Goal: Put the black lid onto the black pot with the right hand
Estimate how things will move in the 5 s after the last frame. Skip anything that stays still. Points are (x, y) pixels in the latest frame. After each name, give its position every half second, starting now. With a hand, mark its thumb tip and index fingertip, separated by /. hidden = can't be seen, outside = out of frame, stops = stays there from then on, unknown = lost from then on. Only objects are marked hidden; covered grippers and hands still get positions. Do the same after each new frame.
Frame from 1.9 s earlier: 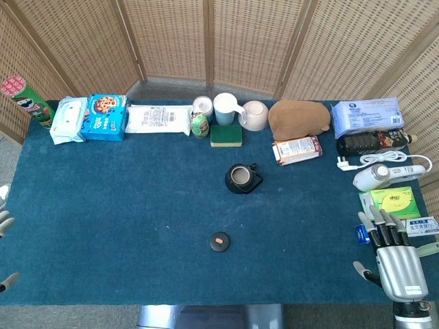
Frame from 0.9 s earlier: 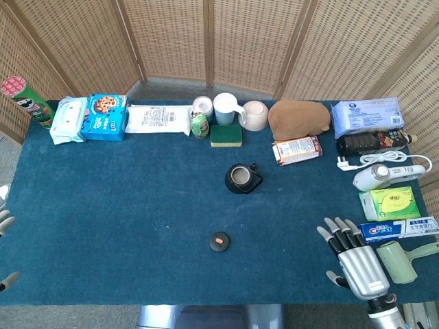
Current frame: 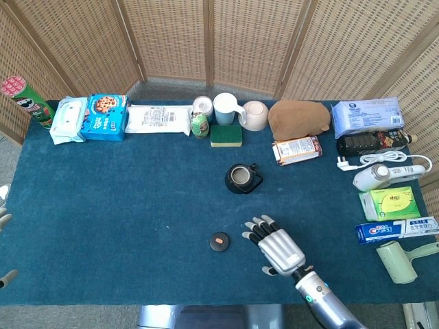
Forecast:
black round lid: (219, 242) (219, 242) (219, 242) (219, 242) (219, 242) (219, 242) (218, 244) (214, 240) (218, 214) (227, 187) (236, 173)
left hand: (16, 272)/(11, 216) (16, 271)/(8, 215) (13, 271)/(5, 214) (12, 271)/(4, 214) (11, 271)/(3, 215) (11, 272)/(2, 215) (10, 272)/(1, 216) (11, 273)/(2, 216) (9, 271)/(1, 215) stops
right hand: (263, 269)/(243, 234) (244, 265)/(225, 234) (236, 261)/(219, 232) (229, 259)/(213, 232) (227, 255)/(213, 230) (226, 252)/(215, 230) (225, 252)/(215, 232) (222, 248)/(211, 227) (225, 223)/(217, 202) (234, 197)/(228, 175) (241, 183)/(237, 161)

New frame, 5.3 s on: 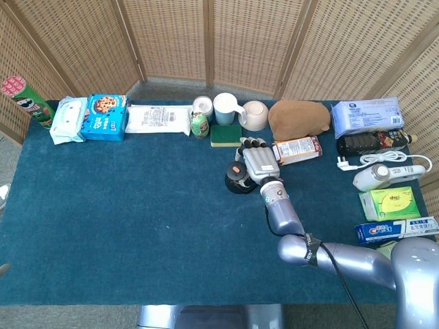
right hand: (240, 181)/(237, 160) (238, 183)/(235, 162) (237, 183)/(234, 163) (236, 183)/(234, 163) (237, 184)/(235, 164) (233, 174)/(236, 163) (235, 178)/(232, 158) (235, 176)/(230, 150) (232, 174)/(228, 145) (228, 175)/(223, 147) (232, 172)/(225, 144)

